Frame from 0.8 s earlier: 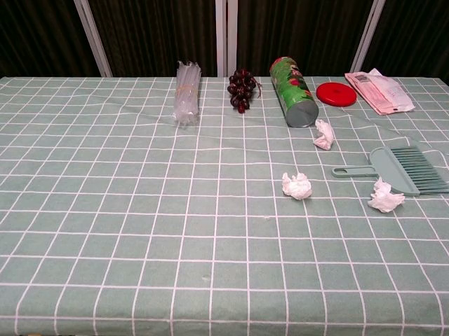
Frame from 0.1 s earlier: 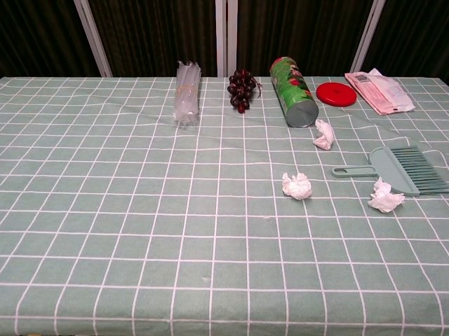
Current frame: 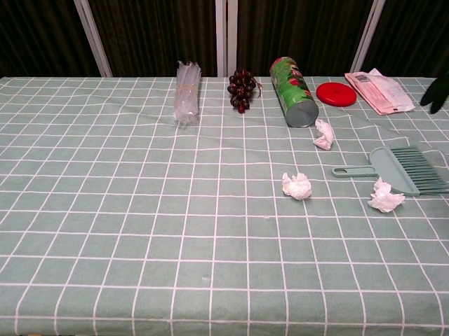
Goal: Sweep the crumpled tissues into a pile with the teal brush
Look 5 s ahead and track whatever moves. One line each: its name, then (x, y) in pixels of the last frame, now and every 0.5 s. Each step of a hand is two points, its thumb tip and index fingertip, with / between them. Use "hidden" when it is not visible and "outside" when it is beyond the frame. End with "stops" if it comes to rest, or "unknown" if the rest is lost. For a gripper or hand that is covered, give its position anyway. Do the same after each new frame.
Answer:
teal brush: (400, 171) (400, 171) (400, 171) (399, 170) (398, 170) (398, 170) (401, 167) (407, 139) (360, 126) (317, 119) (300, 128)
small crumpled tissue: (323, 134) (323, 134) (323, 134) (323, 134) (323, 134) (323, 134) (323, 134) (323, 134) (323, 135) (316, 140) (290, 160)
five-fingered robot hand: (448, 134)/(422, 104) (366, 170)/(351, 144) (351, 182)/(338, 160) (354, 179)/(340, 161) (356, 177)/(342, 162) (354, 179)/(340, 164) (356, 175)/(345, 163) (366, 131)/(356, 118) (332, 109)/(322, 94) (299, 94)/(291, 79) (287, 99)/(277, 88)

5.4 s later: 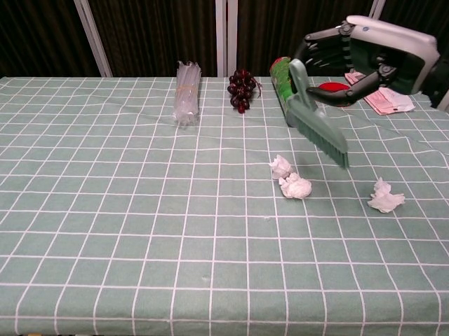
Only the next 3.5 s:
teal brush: (316, 119) (416, 152) (368, 169) (307, 162) (304, 132) (382, 125) (403, 167) (396, 177)
small crumpled tissue: (281, 167) (278, 165) (278, 165) (275, 164) (270, 162) stops
round crumpled tissue: (295, 186) (295, 186) (295, 186) (284, 185) (262, 182) stops
pointed crumpled tissue: (385, 197) (385, 197) (360, 199) (307, 201) (276, 202) stops
five-fingered robot hand: (307, 90)/(294, 76) (404, 120)/(393, 108) (355, 137)/(348, 124) (285, 133)/(280, 118) (283, 100)/(279, 84) (357, 102)/(349, 86) (373, 160)/(355, 142) outside

